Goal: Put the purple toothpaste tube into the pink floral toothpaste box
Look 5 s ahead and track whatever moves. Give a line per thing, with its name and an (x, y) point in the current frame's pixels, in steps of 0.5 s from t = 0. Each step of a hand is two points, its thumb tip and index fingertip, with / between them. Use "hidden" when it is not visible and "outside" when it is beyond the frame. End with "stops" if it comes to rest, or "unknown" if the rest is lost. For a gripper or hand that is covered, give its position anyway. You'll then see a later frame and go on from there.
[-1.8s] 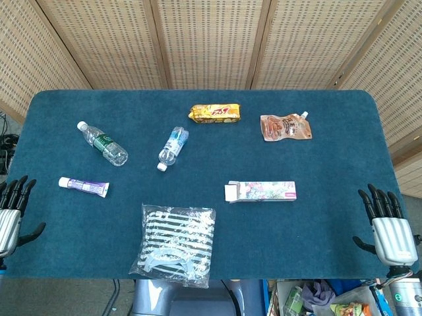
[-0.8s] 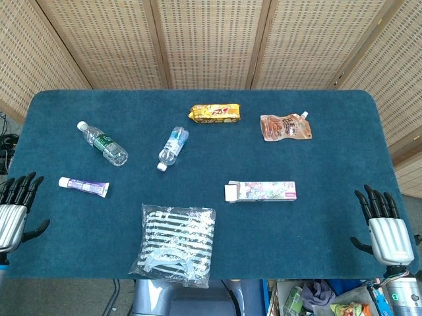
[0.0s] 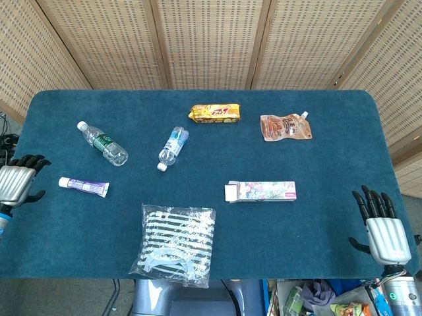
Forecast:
purple toothpaste tube: (84, 186) (84, 186) (84, 186) (85, 187) (91, 183) (95, 171) (93, 168) (97, 171) (100, 174) (104, 175) (106, 176)
left robot hand: (44, 192)/(51, 163) (59, 191)/(66, 168) (63, 194)/(70, 173) (70, 196)/(76, 178) (80, 190)/(83, 176) (86, 177)/(86, 165) (84, 174)/(85, 161) (88, 176)/(89, 164) (91, 179)/(92, 167) (95, 180)/(96, 169) (98, 181)/(99, 170)
right robot hand: (349, 238)/(353, 192) (348, 238)/(352, 192) (349, 238)/(353, 192) (349, 238)/(354, 191) (348, 237)/(352, 191) (337, 234)/(338, 188) (299, 223)/(290, 178) (263, 219)/(253, 177) (261, 209)/(252, 170) (268, 207)/(263, 176) (266, 208)/(264, 184)

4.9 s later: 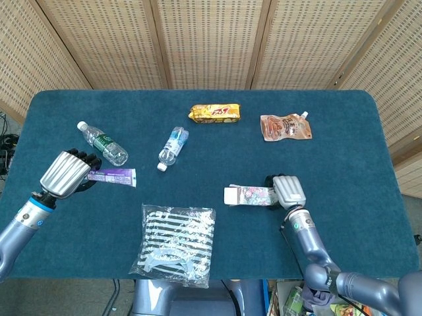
purple toothpaste tube: (104, 175) (115, 181) (129, 190) (140, 194) (155, 200) (158, 201) (161, 199) (171, 200) (182, 202) (194, 201) (201, 201)
pink floral toothpaste box: (260, 196) (245, 200) (231, 206) (226, 207) (220, 206) (220, 206) (219, 206) (218, 206) stops
left robot hand: (96, 180)/(97, 169) (106, 185)/(107, 173) (115, 191)/(121, 178) (126, 195)/(134, 182) (142, 201)/(150, 188) (146, 202)/(154, 190) (150, 201)/(157, 189) (158, 203)/(165, 190) (168, 205)/(175, 191) (178, 204)/(187, 189) (185, 204)/(194, 187)
right robot hand: (269, 207)/(266, 183) (256, 212)/(253, 188) (245, 219)/(240, 192) (240, 220)/(235, 193) (235, 218)/(229, 193) (236, 218)/(229, 193) (235, 219)/(229, 193) (233, 219)/(227, 193) (231, 219)/(226, 194) (227, 219)/(224, 194) (223, 219)/(223, 193)

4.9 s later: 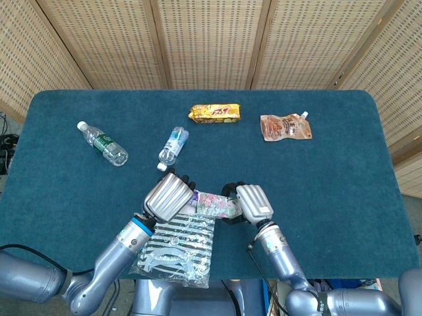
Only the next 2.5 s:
purple toothpaste tube: (200, 201) (208, 196) (218, 190) hidden hidden hidden
pink floral toothpaste box: (215, 206) (219, 200) (229, 193) (248, 187) (277, 197) (289, 210)
left robot hand: (184, 204)/(193, 188) (187, 199)/(199, 175) (186, 187)/(205, 150) (174, 186)/(194, 156) (144, 190)/(162, 160) (123, 199)/(136, 169)
right robot hand: (223, 220)/(223, 194) (225, 214)/(226, 189) (234, 207)/(239, 182) (251, 203)/(258, 178) (284, 211)/(289, 188) (296, 223)/(299, 200)

